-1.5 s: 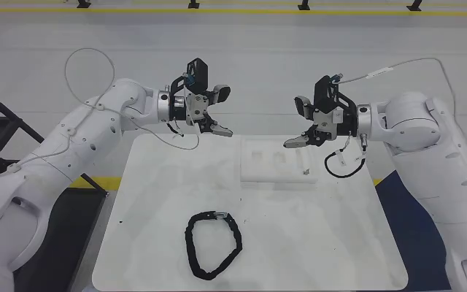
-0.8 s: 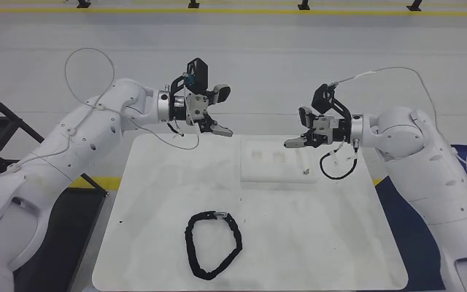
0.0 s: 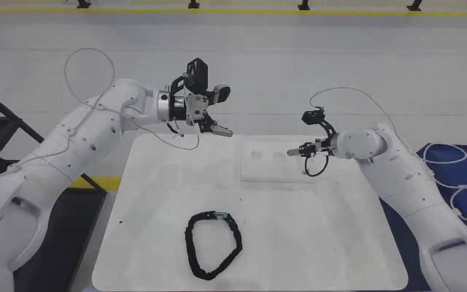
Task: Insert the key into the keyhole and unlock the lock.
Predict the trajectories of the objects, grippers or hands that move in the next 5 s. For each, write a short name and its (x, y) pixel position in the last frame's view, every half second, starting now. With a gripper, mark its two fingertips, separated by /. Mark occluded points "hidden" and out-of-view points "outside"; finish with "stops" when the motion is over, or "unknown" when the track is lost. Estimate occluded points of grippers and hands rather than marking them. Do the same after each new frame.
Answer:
small silver key: (306, 172) (306, 172) (306, 172) (306, 171) (305, 171) (304, 171) (303, 170) (301, 168) (293, 166) (296, 165) (296, 165)
robot's right gripper: (287, 153)/(315, 147) (285, 164)/(314, 166) (285, 164)/(314, 166) (284, 169)/(316, 173) (292, 170)/(308, 172) (298, 171)/(306, 173) (302, 173)/(303, 173) (301, 165)/(301, 165) (292, 166)/(293, 166) (297, 164)/(298, 164) (298, 164)/(298, 164)

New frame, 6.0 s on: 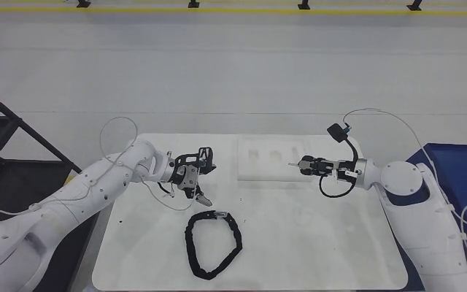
black chain lock: (213, 245) (213, 245) (213, 245) (213, 245) (213, 245) (214, 243) (216, 236) (226, 225) (244, 203) (253, 198) (253, 203)
small silver key: (297, 164) (297, 164) (297, 164) (297, 164) (297, 164) (297, 164) (297, 164) (295, 171) (295, 178) (296, 179) (296, 184)
robot's left gripper: (214, 168)/(211, 207) (214, 169)/(211, 208) (214, 183)/(210, 223) (221, 190)/(213, 230) (222, 195)/(213, 235) (221, 212)/(219, 221) (229, 203)/(229, 205) (241, 199)/(241, 200) (254, 190)/(254, 192) (264, 181)/(264, 183) (265, 182)/(264, 184)
robot's right gripper: (298, 164)/(298, 164) (298, 164)/(298, 164) (298, 164)/(298, 164) (298, 164)/(298, 164) (298, 164)/(298, 164) (298, 164)/(298, 164) (298, 164)/(298, 164) (295, 168)/(296, 168) (296, 178)/(296, 178) stops

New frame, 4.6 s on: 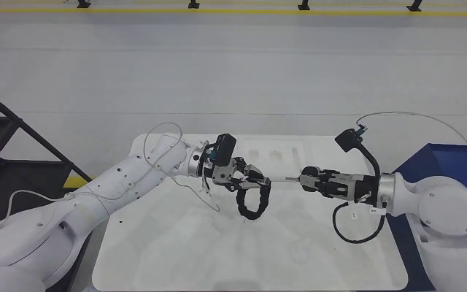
small silver key: (296, 179) (296, 185) (295, 182) (288, 183) (287, 184) (287, 184) (288, 183) (287, 185) (285, 189) (282, 193) (281, 193)
robot's left gripper: (264, 181)/(264, 183) (266, 183)/(265, 185) (269, 183)/(269, 185) (274, 182)/(273, 184) (273, 181)/(272, 182) (274, 183)/(273, 185) (274, 183)/(274, 184) (274, 183)/(274, 185) (268, 184)/(268, 186) stops
robot's right gripper: (298, 178)/(298, 178) (297, 184)/(297, 183) (294, 182)/(295, 182) (286, 183)/(287, 182) (285, 184)/(286, 183) (286, 183)/(287, 183) (285, 184)/(286, 184) (285, 184)/(286, 184) (280, 194)/(281, 194) stops

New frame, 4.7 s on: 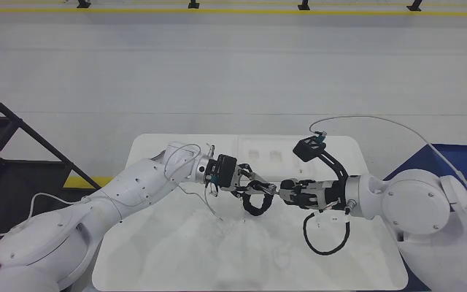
black chain lock: (258, 199) (258, 202) (255, 200) (258, 201) (259, 201) (256, 195) (253, 190) (254, 189) (256, 190) stops
small silver key: (282, 193) (281, 193) (279, 192) (278, 191) (279, 186) (279, 174) (279, 165) (280, 166) (282, 167) stops
robot's left gripper: (270, 188)/(269, 190) (270, 188)/(269, 190) (270, 189)/(270, 191) (272, 189)/(271, 191) (271, 185)/(271, 186) (269, 174)/(269, 176) (264, 167)/(264, 169) (266, 168)/(266, 170) (271, 170)/(271, 172) stops
robot's right gripper: (278, 193)/(279, 193) (277, 192)/(278, 192) (276, 192)/(277, 191) (274, 190)/(275, 189) (266, 186)/(286, 176) (273, 195)/(299, 161) (275, 201)/(301, 164) (269, 212)/(293, 164) (265, 213)/(289, 164) (263, 216)/(285, 167) (265, 213)/(287, 165)

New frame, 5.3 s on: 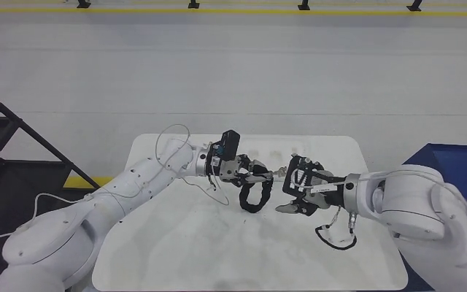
black chain lock: (256, 192) (256, 194) (255, 196) (255, 199) (254, 201) (255, 203) (253, 205) (246, 208) (243, 211) stops
small silver key: (279, 172) (281, 176) (282, 179) (282, 181) (282, 181) (281, 180) (272, 182) (258, 189) (251, 202) (254, 209) (254, 209)
robot's left gripper: (268, 174)/(268, 176) (267, 178)/(266, 180) (270, 180)/(269, 182) (272, 182)/(271, 183) (270, 182)/(270, 183) (270, 182)/(270, 183) (262, 181)/(262, 183) (246, 192)/(246, 193) (243, 194)/(242, 208) (248, 145)/(245, 186) (234, 91)/(235, 138)
robot's right gripper: (277, 213)/(293, 159) (279, 212)/(294, 158) (282, 217)/(284, 160) (280, 191)/(281, 168) (279, 181)/(279, 181) (277, 178)/(277, 177) (276, 202)/(286, 165) (277, 208)/(290, 159) (276, 206)/(289, 159) (279, 190)/(287, 148) (284, 159)/(289, 117)

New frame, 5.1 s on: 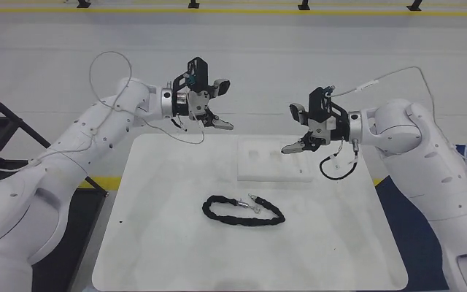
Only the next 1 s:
robot's left gripper: (230, 84)/(233, 130) (218, 74)/(225, 117) (218, 74)/(226, 117)
robot's right gripper: (283, 154)/(288, 111) (283, 134)/(289, 92) (283, 134)/(289, 92)

